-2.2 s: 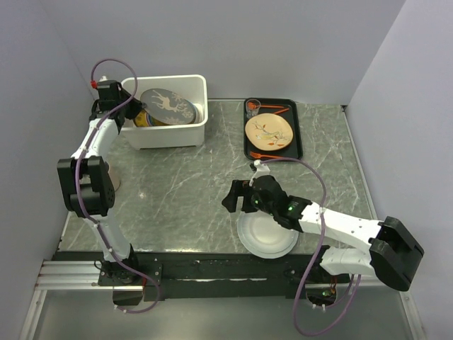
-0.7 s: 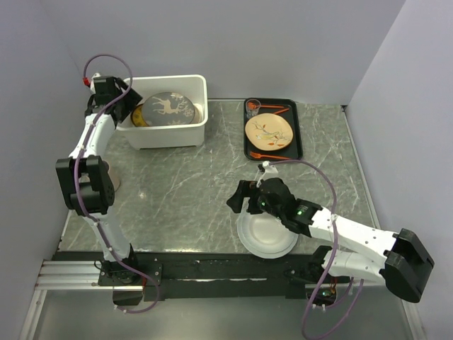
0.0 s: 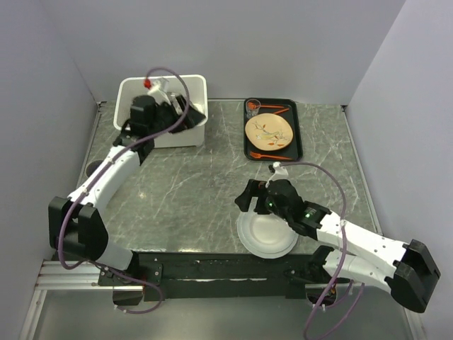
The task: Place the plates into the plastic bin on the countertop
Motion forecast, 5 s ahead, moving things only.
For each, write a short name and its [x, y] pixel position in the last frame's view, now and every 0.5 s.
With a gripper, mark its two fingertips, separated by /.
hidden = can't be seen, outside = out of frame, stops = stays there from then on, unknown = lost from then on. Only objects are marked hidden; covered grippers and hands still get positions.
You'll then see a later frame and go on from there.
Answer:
small white plate: [268, 230] [268, 230] [268, 230] [268, 230] [268, 230] [268, 230] [274, 231] [283, 232] stops
large white plate: [268, 231] [268, 231] [268, 231] [268, 231] [268, 231] [268, 231] [274, 232] [283, 233] [287, 234] stops
robot's left gripper: [189, 120]/[205, 115] [228, 176]/[240, 177] [243, 206]/[255, 208] [241, 214]/[254, 217] [240, 209]/[254, 212] [243, 220]/[256, 223] [251, 221]/[262, 223] [264, 228]/[264, 228] [254, 227]/[254, 227] [235, 222]/[238, 222] [245, 225]/[256, 225]
robot's right gripper: [236, 199]/[257, 201] [252, 203]/[272, 208] [257, 207]/[277, 213] [258, 208]/[278, 214] [259, 209]/[278, 215] [263, 206]/[282, 214] [264, 206]/[283, 214] [264, 208]/[283, 216] [266, 206]/[285, 213] [278, 198]/[299, 207] [276, 201]/[298, 210]

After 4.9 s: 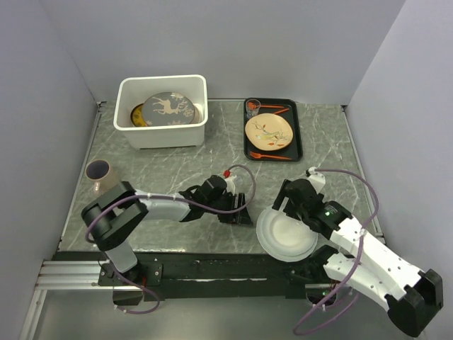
small white plate: [287, 233] [289, 234] [285, 228] [265, 214] [254, 207] [253, 205] [251, 203] [255, 203] [256, 202] [253, 201] [253, 199]
large white plate: [287, 234] [289, 235] [284, 231] [264, 219] [254, 211] [253, 210] [250, 208] stops
robot's left gripper: [242, 223]/[253, 224] [261, 228]/[268, 228] [266, 226]/[266, 226] [238, 211]/[238, 211] [232, 210]/[232, 210] [230, 209]/[230, 209] [223, 212]/[231, 208] [209, 197]/[223, 193] [218, 196]/[230, 195] [233, 202]/[238, 202] [237, 199]/[237, 199]
robot's right gripper: [276, 202]/[298, 211] [276, 200]/[298, 210] [276, 200]/[298, 209] [269, 202]/[290, 211] [265, 204]/[284, 212] [271, 210]/[274, 211] [272, 204]/[272, 205] [275, 204]/[275, 204] [278, 199]/[279, 199] [274, 199]/[275, 199] [273, 198]/[279, 200]

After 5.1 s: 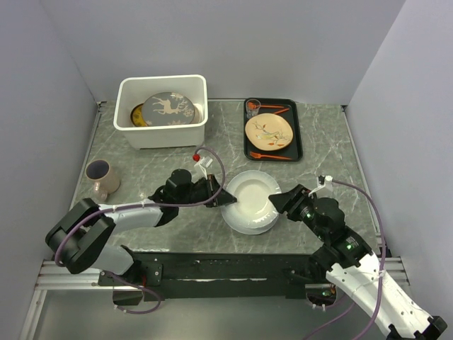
small white plate: [253, 199] [248, 203] [243, 182] [229, 152] [211, 124] [192, 101] [175, 101] [169, 104] [171, 107] stops
robot's left gripper: [235, 199]/[236, 199] [231, 203]/[232, 203] [224, 187]/[224, 187] [212, 149]/[213, 148] [195, 129]/[196, 128] [179, 109]/[180, 108] [163, 106]/[163, 105] [158, 113]/[159, 112] [152, 116]/[158, 105] [139, 92]/[151, 78] [182, 136]/[197, 127]
robot's right gripper: [269, 196]/[279, 201] [265, 193]/[281, 200] [266, 192]/[281, 199] [260, 194]/[275, 201] [254, 195]/[269, 201] [252, 195]/[267, 202] stops

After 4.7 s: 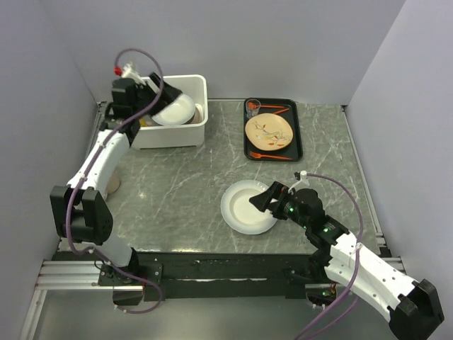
large white plate: [250, 208] [250, 208] [250, 208] [250, 208] [252, 206] [251, 203] [237, 188] [228, 158] [215, 135] [200, 116] [185, 98]
robot's left gripper: [165, 102]/[179, 91] [197, 153]/[211, 147] [217, 184]/[229, 180] [227, 196]/[237, 193] [238, 193]/[238, 193] [236, 192]/[236, 192] [219, 179]/[219, 179] [210, 149]/[211, 149] [197, 125]/[197, 125] [184, 109]/[184, 109] [166, 99]/[166, 99]

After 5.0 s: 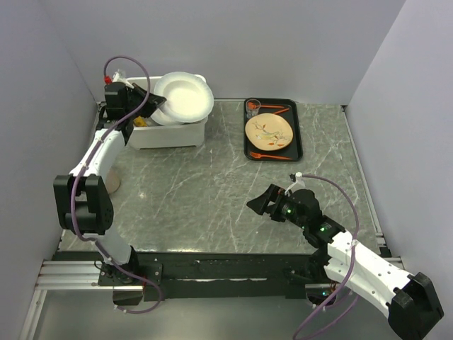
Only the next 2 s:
large white plate: [183, 97] [173, 102] stops
robot's left gripper: [164, 99]/[164, 98] [155, 104]/[155, 104] [157, 107]/[158, 106] [149, 112]/[157, 96] [142, 102]/[154, 88]

